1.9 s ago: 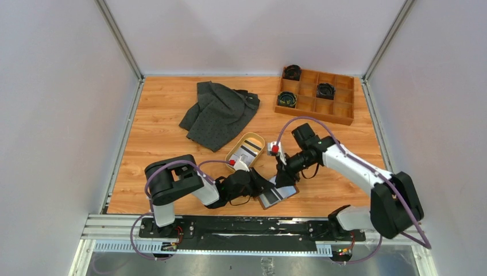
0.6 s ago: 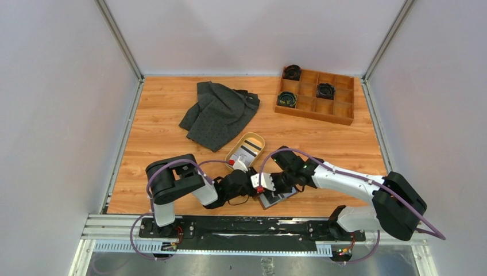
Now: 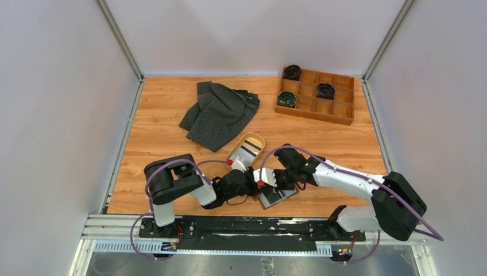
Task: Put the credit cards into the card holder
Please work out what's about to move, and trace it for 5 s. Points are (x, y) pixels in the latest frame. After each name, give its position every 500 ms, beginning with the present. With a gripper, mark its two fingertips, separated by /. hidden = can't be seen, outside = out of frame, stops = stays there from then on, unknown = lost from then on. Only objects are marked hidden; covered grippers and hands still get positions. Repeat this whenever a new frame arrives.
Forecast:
robot's left gripper: (271, 185)/(273, 183) (269, 185)/(271, 184) (264, 186)/(267, 185) (264, 187)/(267, 186) (261, 184)/(263, 183) (237, 174)/(248, 179) (235, 180)/(244, 182) (246, 186)/(256, 188) (261, 183)/(270, 185) (265, 189)/(270, 190) (266, 190)/(268, 191)
robot's right gripper: (276, 187)/(276, 187) (277, 186)/(277, 184) (274, 189)/(274, 187) (276, 186)/(276, 184) (281, 179)/(282, 169) (289, 173)/(295, 165) (287, 177)/(292, 174) (291, 170)/(295, 165) (288, 181)/(291, 177) (288, 185)/(291, 181) (286, 185)/(287, 182)

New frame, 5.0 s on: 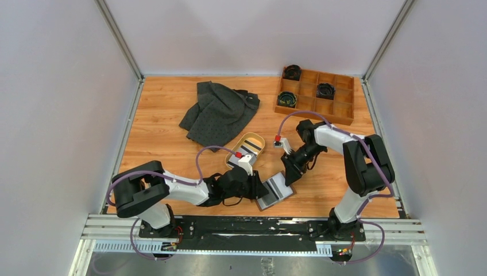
robot's left gripper: (266, 190)/(268, 191) (265, 188)/(271, 189) (265, 187)/(273, 186) (261, 180)/(269, 181) (244, 172)/(257, 176) (251, 181)/(260, 183) (260, 185)/(268, 185) stops
robot's right gripper: (286, 185)/(287, 182) (281, 182)/(282, 181) (277, 187)/(277, 185) (277, 187)/(277, 186) (277, 188)/(277, 187) (276, 188)/(276, 188) (276, 189)/(276, 188) (275, 190)/(276, 189) (276, 190)/(276, 189) (277, 187)/(278, 185) (282, 184)/(281, 179)

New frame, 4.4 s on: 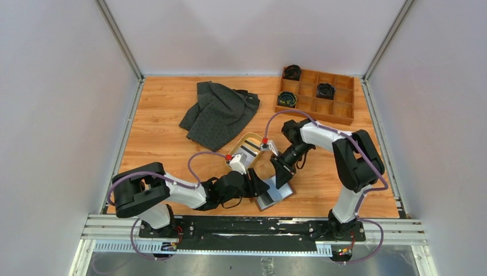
robot's right gripper: (277, 188)/(277, 186) (281, 184)/(281, 180) (286, 199)/(282, 188) (280, 202)/(274, 188) (278, 203)/(272, 187) (277, 199)/(273, 184) (277, 194)/(275, 180) (278, 191)/(276, 178) (276, 189)/(276, 177) (276, 189)/(276, 178) (276, 185)/(278, 174)

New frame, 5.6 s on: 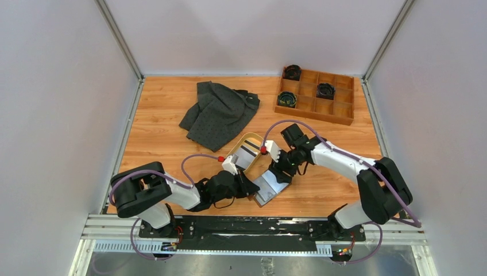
robot's left gripper: (258, 188)/(259, 187) (254, 188)/(256, 188) (254, 188)/(256, 188) (247, 189)/(251, 189) (242, 187)/(246, 188) (237, 185)/(243, 186) (231, 178)/(240, 181) (229, 177)/(238, 182) (224, 173)/(241, 180) (231, 162)/(250, 173) (212, 159)/(232, 165)
robot's right gripper: (278, 181)/(281, 170) (275, 180)/(277, 168) (267, 183)/(267, 179) (260, 190)/(260, 189) (262, 192)/(262, 189) (268, 184)/(268, 180) (282, 167)/(282, 162) (287, 160)/(291, 144) (286, 164)/(288, 152) (285, 164)/(288, 153) (281, 163)/(283, 152)

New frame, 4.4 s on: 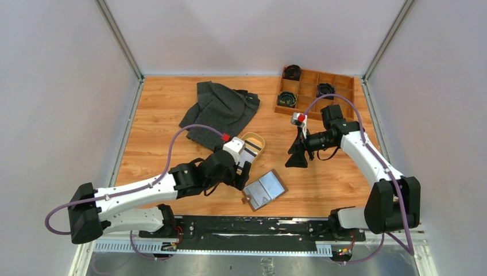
brown leather card holder: (264, 190) (264, 190) (264, 190) (264, 190) (264, 190) (264, 190) (264, 190) (265, 190) (265, 189) (267, 186) (272, 182)
robot's left gripper: (229, 165)/(248, 176) (218, 161)/(238, 169) (199, 157)/(219, 157) (209, 168)/(224, 166) (228, 190)/(241, 190) (230, 190)/(244, 190) (240, 191)/(253, 196) (243, 190)/(254, 195) (245, 194)/(252, 198) (249, 195)/(249, 195) (260, 191)/(260, 191)
robot's right gripper: (285, 164)/(288, 153) (284, 165)/(286, 153) (253, 154)/(254, 143) (257, 161)/(258, 150) (280, 182)/(283, 173) (276, 184)/(279, 179) (276, 181)/(276, 181) (276, 181)/(277, 181) (277, 181)/(277, 181) (279, 178)/(279, 178) (281, 173)/(281, 173)

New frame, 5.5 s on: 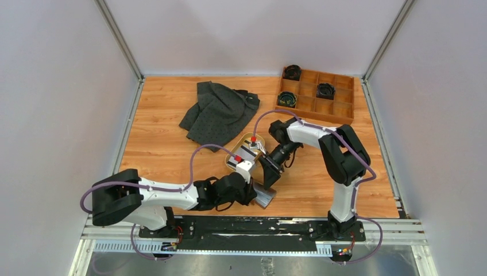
brown leather card holder: (263, 192) (259, 197) (256, 200) (255, 201) (254, 201) (254, 201) (254, 201) (253, 201) (253, 201) (267, 188) (282, 175)
robot's left gripper: (257, 194)/(257, 194) (253, 195)/(253, 195) (249, 195)/(249, 195) (247, 195)/(247, 195) (249, 196)/(249, 196) (263, 192)/(263, 193) (242, 187)/(247, 192) (212, 174)/(228, 182) (209, 177)/(225, 184) (212, 179)/(227, 186) (229, 181)/(245, 189)
robot's right gripper: (265, 189)/(265, 186) (261, 192)/(260, 190) (259, 196)/(259, 195) (255, 201)/(255, 201) (255, 201)/(255, 201) (257, 195)/(258, 195) (260, 183)/(260, 181) (261, 192)/(252, 179) (254, 195)/(248, 185) (256, 191)/(256, 191) (290, 165)/(290, 165)

